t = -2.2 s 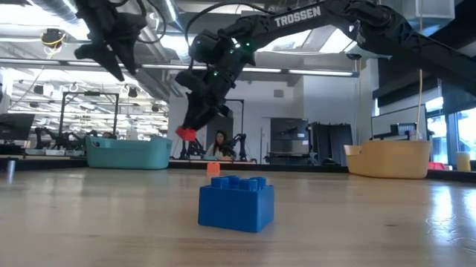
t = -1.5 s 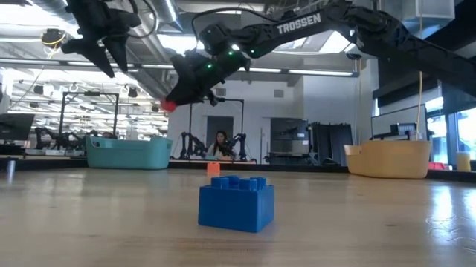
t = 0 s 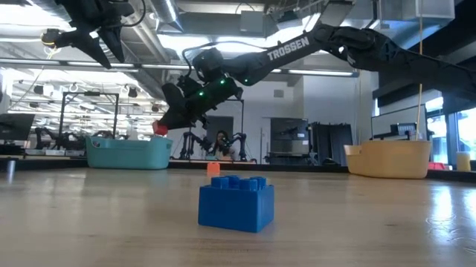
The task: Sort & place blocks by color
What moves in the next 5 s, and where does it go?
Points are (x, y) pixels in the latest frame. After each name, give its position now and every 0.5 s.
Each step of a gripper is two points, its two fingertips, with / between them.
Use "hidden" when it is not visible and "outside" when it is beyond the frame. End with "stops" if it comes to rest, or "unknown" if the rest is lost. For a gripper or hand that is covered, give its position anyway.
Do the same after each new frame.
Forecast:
robot's left gripper: (113, 68)/(124, 62) (113, 68)/(124, 62) (113, 68)/(124, 62) (114, 68)/(124, 62) (112, 67)/(118, 59) (95, 50)/(85, 33) (95, 17)/outside outside outside outside outside
robot's right gripper: (159, 123)/(165, 126) (159, 122)/(165, 125) (155, 115)/(163, 119) (152, 63)/(154, 74) (188, 32)/(190, 41) (251, 40)/(257, 49) (268, 29)/(269, 40) outside/(279, 6) outside outside outside

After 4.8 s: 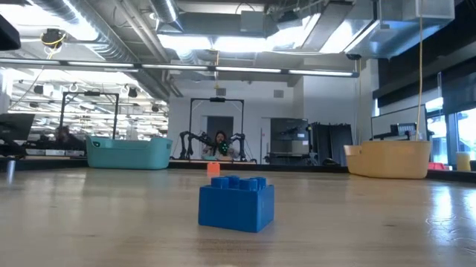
red block: hidden hidden hidden hidden hidden hidden hidden hidden (137, 90) (152, 108) (150, 135)
robot's left gripper: outside outside outside outside outside outside (62, 110)/(58, 107) (118, 81)/(125, 80) (145, 97)/(152, 99) (156, 112)/(164, 113) (152, 138)/(160, 140)

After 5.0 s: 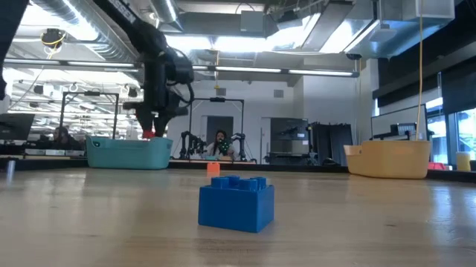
red block: (150, 135) (146, 143) (145, 143) (144, 143) (143, 143) (142, 143) (141, 143) (140, 143) (139, 143) (139, 143) (144, 144)
robot's left gripper: (152, 138)/(160, 140) (149, 152)/(158, 154) (147, 149)/(157, 153) (146, 148)/(155, 152) (144, 148)/(152, 152) (142, 146)/(148, 150) (142, 146)/(150, 150) (143, 148)/(151, 151) (140, 150)/(149, 153) (140, 147)/(149, 151) (148, 152)/(157, 154)

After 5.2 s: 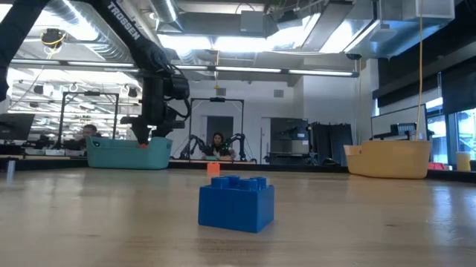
robot's left gripper: (148, 152)/(157, 153) (154, 152)/(164, 153) (156, 142)/(165, 141) (171, 82)/(178, 76) (174, 44)/(178, 32) (179, 24)/(181, 8) (180, 12)/outside stops

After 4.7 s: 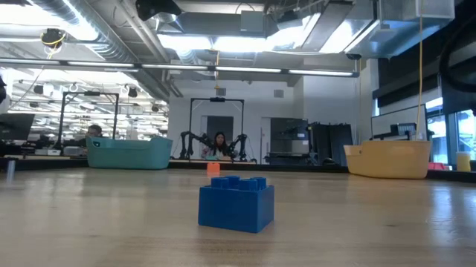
blue block: hidden hidden hidden (289, 85) (275, 63) (259, 26) (247, 10) (236, 9) stops
robot's left gripper: (180, 12)/outside (180, 12)/outside (180, 12)/outside (169, 18)/(167, 2) (176, 5)/outside (205, 32)/(207, 19) (208, 17)/(211, 4) (223, 16)/(231, 7) (224, 12)/(232, 3) (228, 14)/(235, 4) (230, 12)/(233, 7)
robot's right gripper: outside outside (471, 197)/outside (295, 101)/(303, 110) (258, 54)/(267, 59) (248, 20)/(256, 27) outside outside/(231, 5) stops

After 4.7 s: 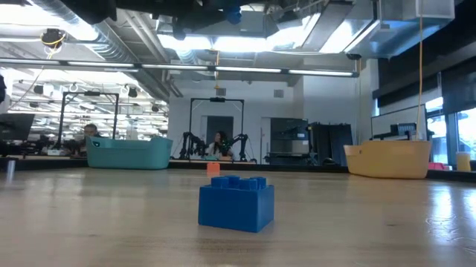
blue block: (232, 9) (233, 11) (231, 13) (206, 16) (157, 3) hidden hidden hidden hidden hidden hidden
robot's left gripper: (228, 14)/(235, 4) (231, 11)/(233, 8) (232, 14)/(233, 11) (208, 17)/(210, 15) outside outside outside outside outside outside outside
robot's right gripper: outside/(230, 3) outside/(231, 3) outside/(233, 5) outside outside outside outside outside outside outside outside/(392, 26)

